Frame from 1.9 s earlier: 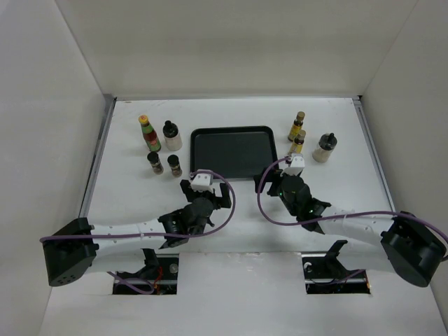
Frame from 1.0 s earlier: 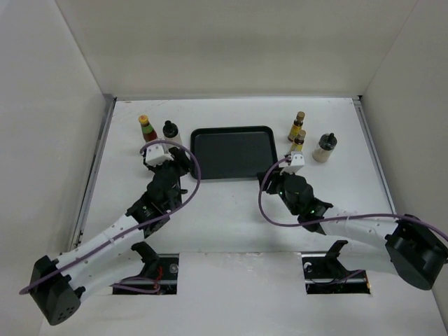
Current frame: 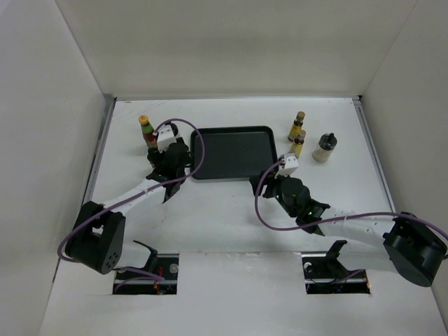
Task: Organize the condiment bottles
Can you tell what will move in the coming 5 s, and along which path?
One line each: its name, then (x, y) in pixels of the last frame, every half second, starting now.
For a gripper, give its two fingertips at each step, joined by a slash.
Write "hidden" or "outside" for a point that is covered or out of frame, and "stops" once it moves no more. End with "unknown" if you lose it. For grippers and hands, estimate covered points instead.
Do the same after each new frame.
robot's left gripper: (163, 157)/(180, 152) (169, 157)/(179, 154) (192, 119)/(202, 116) (200, 127)/(210, 125) (195, 128)/(214, 124) (161, 144)/(181, 135) (144, 161)/(161, 152) (149, 156)/(158, 151) (176, 135)/(186, 131) (196, 143)/(206, 141) (196, 147)/(206, 145)

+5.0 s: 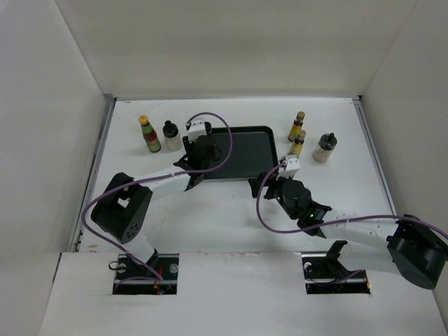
white bottle with black cap: (171, 136) (171, 136) hidden hidden hidden hidden hidden hidden hidden (222, 134) (222, 134)
robot's left gripper: (196, 148)/(206, 146) (186, 151)/(208, 147) (162, 128)/(181, 119) (163, 132)/(182, 125) (165, 132)/(179, 126) (179, 106)/(196, 101) (213, 126)/(228, 125) (215, 130)/(229, 129) (214, 118)/(238, 116) (203, 144)/(213, 143) (177, 176)/(192, 173)
robot's right gripper: (249, 179)/(269, 176) (249, 179)/(269, 175) (249, 179)/(269, 175) (250, 180)/(264, 177) (249, 180)/(265, 177) (249, 179)/(266, 175) (250, 177)/(268, 173) (250, 177)/(268, 173) (257, 175)/(264, 174) (277, 154)/(289, 156) (323, 131)/(344, 143)

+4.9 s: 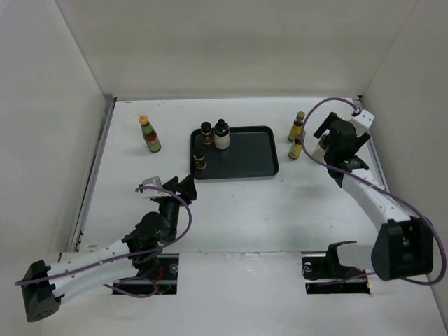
beige shaker with dark lid: (325, 148) (325, 148) (326, 148) (326, 148) (328, 132) (279, 112) (250, 126) (242, 132) stops
robot's right gripper: (325, 127)/(347, 140) (317, 131)/(337, 142) (324, 129)/(343, 140) (325, 132)/(344, 144) (331, 134)/(345, 144) (276, 94)/(294, 99) (241, 125)/(256, 125) (235, 126)/(252, 126) (253, 104)/(270, 106) (296, 125)/(314, 130) (299, 132)/(306, 134)

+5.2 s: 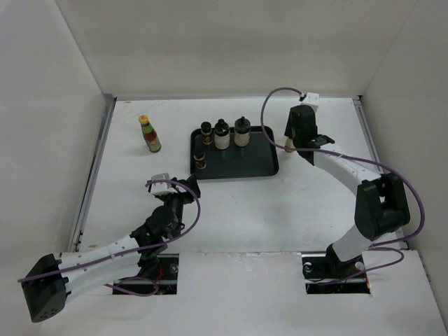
slim yellow-label bottle: (293, 138) (268, 130) (259, 128) (255, 128) stops
slim yellow-label bottle: hidden (297, 127) (297, 127) (297, 127) (297, 127) (294, 126) (281, 124) (269, 127) stops
robot's left gripper: (175, 176)/(193, 173) (175, 176)/(193, 173) (176, 176)/(193, 173) (176, 176)/(194, 173) (176, 176)/(194, 173) (177, 177)/(195, 173) (177, 177)/(195, 173) (176, 176)/(194, 173) (177, 176)/(194, 173) (157, 159)/(180, 150) (140, 128)/(161, 117)
robot's right gripper: (291, 125)/(299, 126) (264, 113)/(271, 113) (254, 117)/(262, 117) (253, 108)/(273, 111) (297, 107)/(315, 113) (298, 115)/(305, 116) (279, 111)/(286, 112) (267, 116)/(274, 117) (261, 114)/(277, 116) (274, 112)/(296, 117) (273, 158)/(290, 160)

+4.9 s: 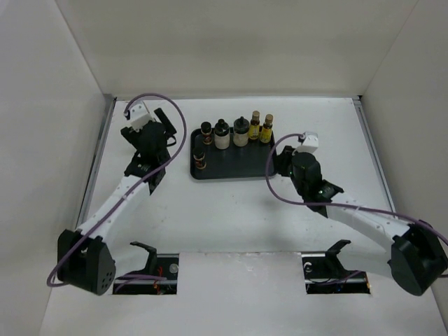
red sauce bottle with yellow cap: hidden hidden (150, 134) (149, 134) (173, 125) (213, 131) (236, 143) (236, 150) stops
robot's left gripper: (141, 131)/(162, 120) (133, 128)/(151, 117) (139, 123)/(152, 116) (138, 122)/(146, 117) (142, 99)/(151, 93) (213, 110)/(223, 108) (234, 123)/(244, 123) (232, 134)/(241, 133) (217, 133)/(244, 131) (142, 165)/(164, 151) (148, 189)/(168, 173)
robot's right gripper: (276, 156)/(284, 157) (265, 158)/(284, 159) (262, 159)/(281, 160) (262, 159)/(281, 159) (262, 159)/(282, 160) (269, 156)/(290, 159) (273, 154)/(294, 157) (274, 154)/(295, 157) (274, 154)/(295, 158) (280, 153)/(302, 158) (287, 152)/(308, 160)

